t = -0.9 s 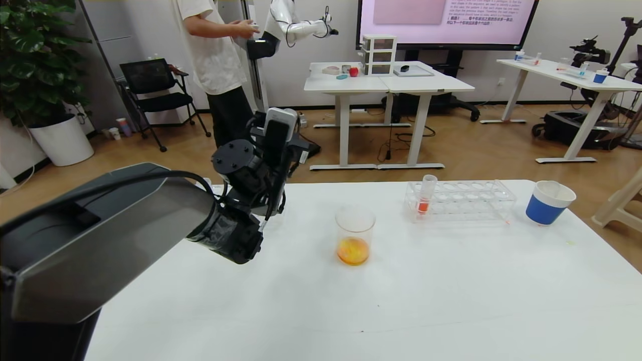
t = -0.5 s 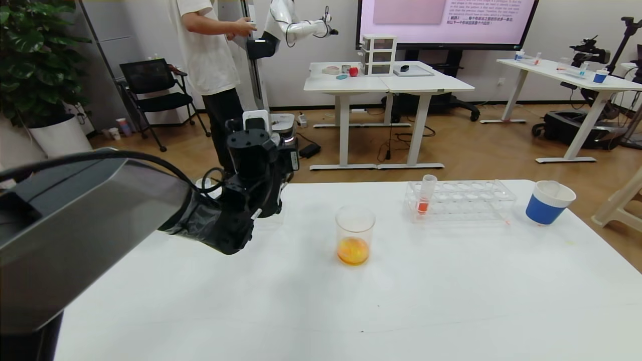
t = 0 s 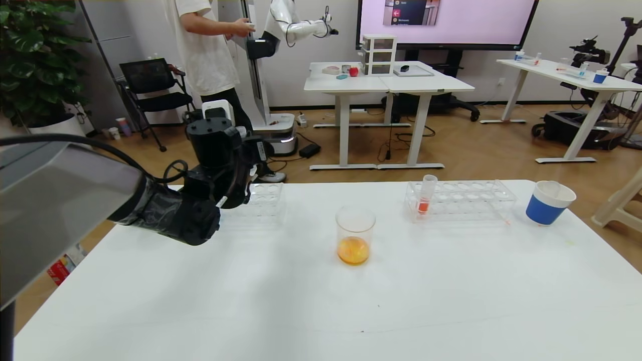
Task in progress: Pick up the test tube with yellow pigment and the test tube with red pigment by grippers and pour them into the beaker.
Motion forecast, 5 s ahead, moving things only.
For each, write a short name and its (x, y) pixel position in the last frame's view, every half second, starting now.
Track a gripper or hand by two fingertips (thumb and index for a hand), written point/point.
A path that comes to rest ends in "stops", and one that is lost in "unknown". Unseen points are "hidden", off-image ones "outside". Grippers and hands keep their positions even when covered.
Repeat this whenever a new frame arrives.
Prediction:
clear empty test tube: (246, 152) (204, 144) (177, 155) (150, 167) (142, 184) (145, 198) (146, 203) hidden hidden (146, 203) (146, 203)
human hand on the left: (249, 19)/(256, 26) (250, 18)/(256, 26) (250, 19)/(257, 26) (251, 20)/(257, 27) (252, 20)/(258, 26) (253, 18)/(260, 25) (257, 19)/(264, 25) (261, 20)/(268, 27) (264, 20)/(271, 27) (268, 17)/(276, 23) (273, 15)/(280, 21)
human hand on the right: (231, 34)/(233, 38) (232, 34)/(234, 38) (232, 34)/(235, 39) (233, 35)/(235, 39) (235, 35)/(237, 39) (238, 34)/(240, 38) (243, 35)/(245, 39) (246, 36)/(248, 40) stops
robot's left gripper: (235, 135)/(247, 133) (189, 125)/(202, 123) (126, 127)/(140, 125) (118, 151)/(131, 148) (132, 171)/(144, 168) (123, 185)/(153, 176) (112, 179)/(157, 166) (162, 143)/(208, 134) (192, 106)/(246, 103) (121, 89)/(194, 87) (15, 169)/(107, 174)

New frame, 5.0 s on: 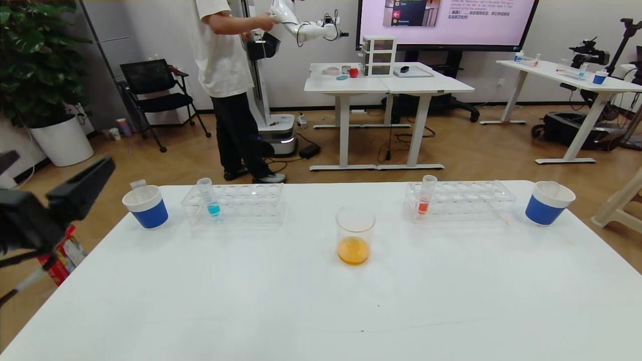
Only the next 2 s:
human hand on the left: (273, 15)/(280, 21) (276, 13)/(282, 19) (279, 12)/(285, 18) (283, 11)/(289, 17) (286, 11)/(292, 17)
robot's left gripper: (15, 169)/(107, 174) outside outside outside outside

